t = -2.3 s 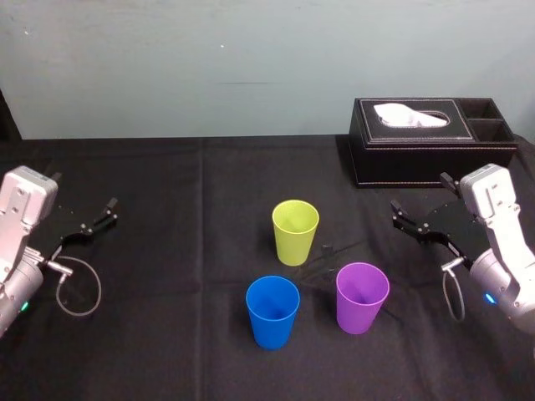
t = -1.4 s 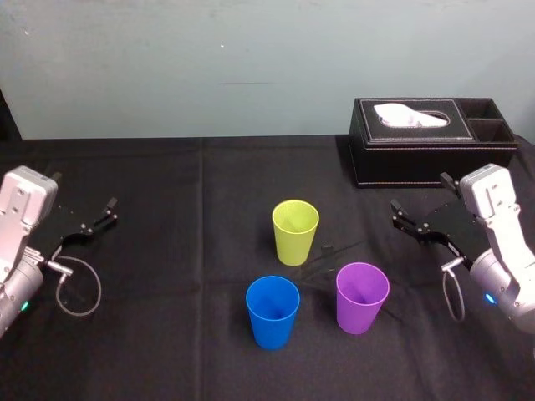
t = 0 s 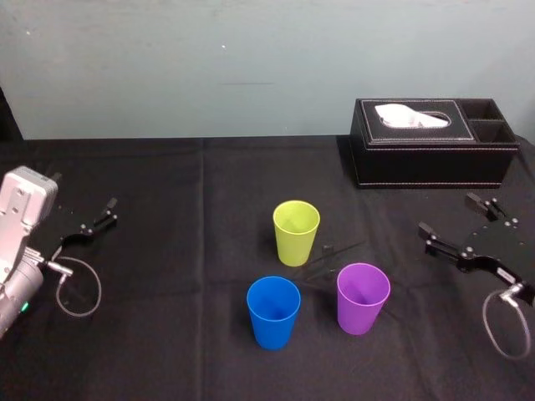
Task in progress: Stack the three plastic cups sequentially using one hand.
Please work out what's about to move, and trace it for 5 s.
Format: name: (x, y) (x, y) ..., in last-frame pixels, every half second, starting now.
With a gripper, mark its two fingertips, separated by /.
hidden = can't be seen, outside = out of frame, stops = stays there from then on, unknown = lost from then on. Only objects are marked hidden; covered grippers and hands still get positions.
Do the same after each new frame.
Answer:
robot's right gripper: (419, 222)/(463, 195) (426, 265)/(464, 230) (413, 313)/(444, 273) (392, 337)/(421, 296) (378, 330)/(407, 290) (370, 326)/(399, 286) (359, 324)/(388, 284) (346, 314)/(376, 276) (336, 307)/(366, 271) (339, 303)/(363, 274) (340, 302)/(362, 275)

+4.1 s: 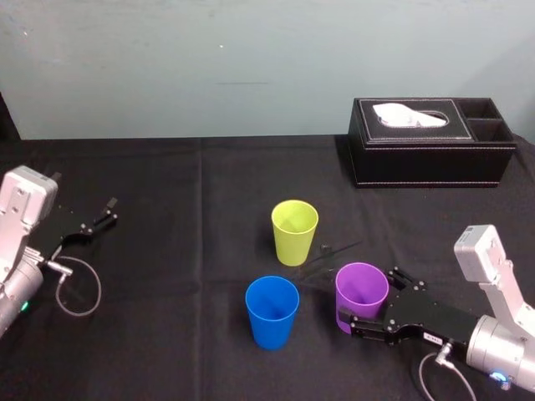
purple plastic cup: (362, 297) (363, 296) (367, 290) (372, 282) (374, 256) (355, 216) (330, 198) (309, 193) (301, 193) (298, 195) (294, 198)
robot's right gripper: (336, 307)/(367, 271) (340, 302)/(363, 275) (340, 302)/(362, 275) (344, 296)/(367, 269) (352, 261)/(379, 234) (330, 217)/(358, 190) (300, 199)/(328, 173) (286, 196)/(314, 171) (278, 196)/(305, 173) (276, 197)/(303, 175) (273, 201)/(299, 179)

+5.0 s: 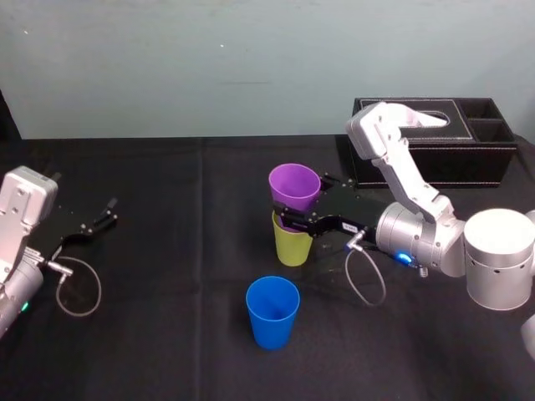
purple plastic cup: (294, 198) (295, 218) (296, 226) stops
robot's right gripper: (273, 201)/(299, 179) (271, 204)/(302, 177) (269, 206)/(305, 175) (286, 213)/(321, 180) (317, 268)/(347, 228) (319, 321)/(345, 278) (307, 341)/(332, 294) (289, 345)/(314, 298) (277, 342)/(301, 297) (265, 332)/(289, 288) (250, 325)/(274, 281)

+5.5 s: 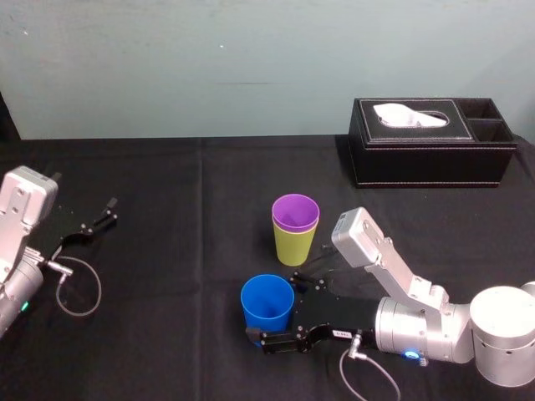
blue plastic cup: (267, 310) (267, 311) (281, 291) (306, 249) (320, 195) (309, 183) (302, 186) (300, 189) (298, 192) (297, 210) (296, 221)
robot's right gripper: (244, 329)/(268, 284) (246, 323)/(265, 289) (251, 315)/(270, 283) (286, 254)/(309, 224) (298, 193)/(323, 167) (285, 184)/(310, 161) (281, 188)/(305, 165) (278, 191)/(302, 168) (277, 195)/(301, 172) (275, 198)/(305, 169) (274, 199)/(307, 168)

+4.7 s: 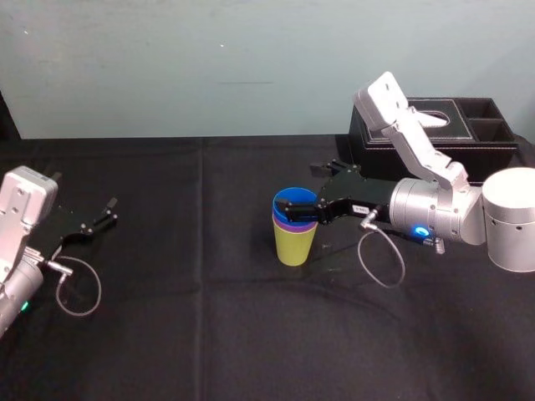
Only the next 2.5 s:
robot's right gripper: (274, 199)/(307, 168) (274, 199)/(307, 167) (274, 199)/(307, 167) (292, 170)/(329, 140) (356, 152)/(399, 128) (366, 172)/(410, 148)

